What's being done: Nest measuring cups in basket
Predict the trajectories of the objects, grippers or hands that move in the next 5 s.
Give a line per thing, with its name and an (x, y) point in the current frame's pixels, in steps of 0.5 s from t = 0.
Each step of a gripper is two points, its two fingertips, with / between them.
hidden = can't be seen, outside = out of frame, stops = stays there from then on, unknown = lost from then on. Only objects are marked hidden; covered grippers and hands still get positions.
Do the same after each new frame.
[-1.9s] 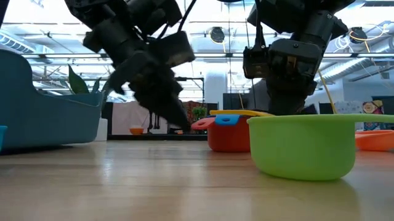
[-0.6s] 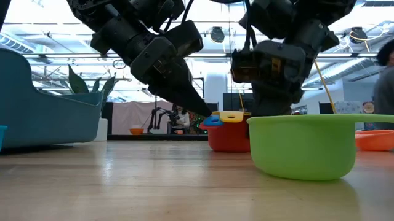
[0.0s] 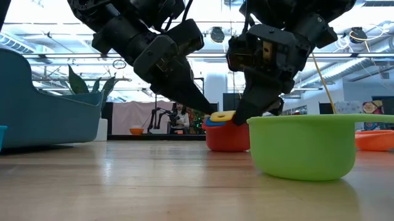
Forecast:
green measuring cup: (307, 144) (307, 144) (307, 144) (307, 144) (307, 144) (307, 144) (307, 144) (310, 144) (313, 130) (287, 96) (231, 63)
robot's left gripper: (213, 111)/(213, 111) (199, 63)/(199, 63) (182, 3)/outside outside outside outside outside outside outside outside outside
robot's right gripper: (234, 125)/(234, 125) (253, 102)/(253, 102) (292, 60)/(290, 69) outside outside/(354, 19) (344, 44)/(324, 68) (314, 108)/(310, 120) (294, 137)/(296, 147) (298, 159)/(298, 159) (250, 88)/(250, 88) (225, 82)/(225, 82)

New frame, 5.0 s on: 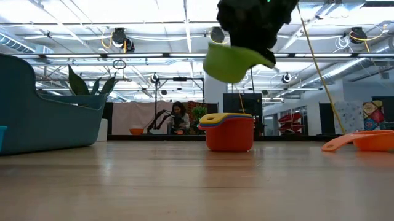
green measuring cup: (231, 63) (232, 88) (231, 98) (230, 102) (230, 103) (231, 107) (233, 113) stops
robot's right gripper: (225, 82)/(225, 82) (230, 99)/(230, 99) (227, 111)/(227, 111) (228, 112)/(228, 112) (229, 113)/(230, 113) (227, 111)/(231, 113) (222, 86)/(227, 89) (212, 68)/(213, 70) (227, 95)/(227, 95) (220, 100)/(220, 100) (215, 100)/(215, 100)

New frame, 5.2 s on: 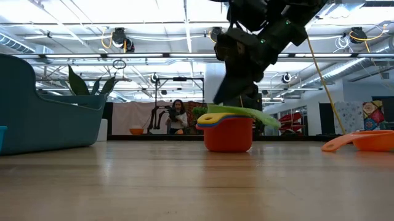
red measuring cup: (227, 134) (227, 134) (227, 134) (227, 134) (226, 134) (225, 134) (225, 134) (225, 134) (225, 134) (223, 133) (174, 127)
dark blue measuring cup: (226, 128) (226, 128) (226, 128) (226, 128) (225, 128) (223, 128) (223, 128) (223, 128) (223, 128) (222, 127) (177, 122)
yellow measuring cup: (225, 123) (225, 123) (225, 123) (224, 123) (223, 123) (222, 123) (222, 123) (222, 123) (222, 123) (220, 123) (180, 118)
green measuring cup: (235, 116) (234, 117) (234, 117) (231, 118) (229, 119) (227, 119) (227, 119) (227, 119) (227, 119) (222, 117) (182, 115)
robot's left gripper: outside (150, 2)/outside (161, 54)/(158, 53) (169, 49)/(165, 48) (169, 50)/(166, 49) (163, 78)/(160, 78) (168, 115)/(165, 116) (175, 117)/(173, 118) (178, 115)/(178, 115) (188, 139)/(188, 139) (201, 122)/(201, 122)
robot's right gripper: (215, 103)/(215, 103) (222, 94)/(222, 94) (273, 115)/(273, 115) (265, 127)/(265, 127) (237, 108)/(237, 108) (255, 126)/(255, 126) (249, 120)/(249, 120) (241, 141)/(241, 141) (231, 137)/(231, 137) (215, 120)/(215, 120) (213, 120)/(213, 120)

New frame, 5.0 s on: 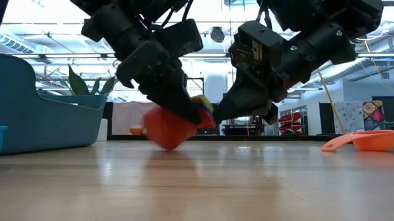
robot's left gripper: (201, 122)/(201, 122) (192, 130)/(192, 130) (176, 137)/(175, 137) (138, 30)/(137, 30) outside (5, 45)/outside (26, 117)/outside (3, 117)/outside (6, 138)/outside (5, 143)/outside outside
robot's right gripper: (213, 120)/(213, 120) (214, 121)/(214, 121) (224, 133)/(224, 133) (245, 81)/(245, 81) (258, 76)/(258, 76) (261, 74)/(261, 74) (272, 69)/(272, 69) (275, 68)/(275, 68) (278, 67)/(278, 67) (279, 66)/(279, 66) (284, 64)/(284, 64)

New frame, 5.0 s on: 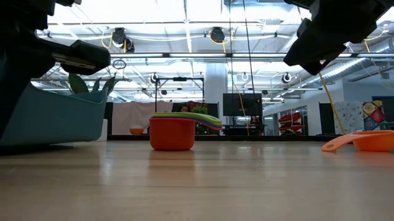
turquoise measuring cup: hidden (3, 115) (96, 88) (165, 74) (172, 89) (178, 99) (179, 100) (179, 106) (180, 118) stops
robot's left gripper: outside (9, 120)/(6, 120) (127, 80)/(126, 80) (176, 67)/(176, 67) (184, 78)/(184, 78) (182, 94)/(181, 94) (183, 94)/(181, 95) (182, 95)/(180, 95) (185, 95)/(177, 95) (199, 71)/(192, 71) (221, 2)/outside
robot's right gripper: (284, 64)/(284, 64) (285, 66)/(285, 66) (285, 65)/(285, 65) (311, 69)/(311, 69) (323, 71)/(323, 71) (322, 62)/(322, 62) (324, 61)/(324, 61) (327, 59)/(327, 59) (327, 47)/(327, 47) (328, 99)/(328, 100) (366, 102)/(368, 102)

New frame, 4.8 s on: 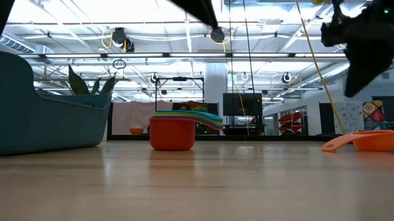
orange measuring cup: (368, 141) (368, 141) (368, 141) (367, 139) (366, 134) (345, 140) (348, 141) (348, 141) (348, 141) (300, 122) (251, 104)
robot's left gripper: (216, 26)/(210, 24) outside outside (208, 8)/(203, 7) (205, 11)/(200, 10) (205, 12)/(199, 11) (205, 12)/(199, 10) (204, 12)/(199, 9) (200, 14)/(195, 12) (175, 25)/(170, 24) outside
robot's right gripper: (347, 97)/(349, 98) outside outside (385, 125)/(384, 125) outside (386, 123)/(384, 123) (338, 107)/(336, 110) (337, 128)/(333, 129) (341, 149)/(339, 148) (316, 141)/(316, 141) (248, 78)/(248, 78)

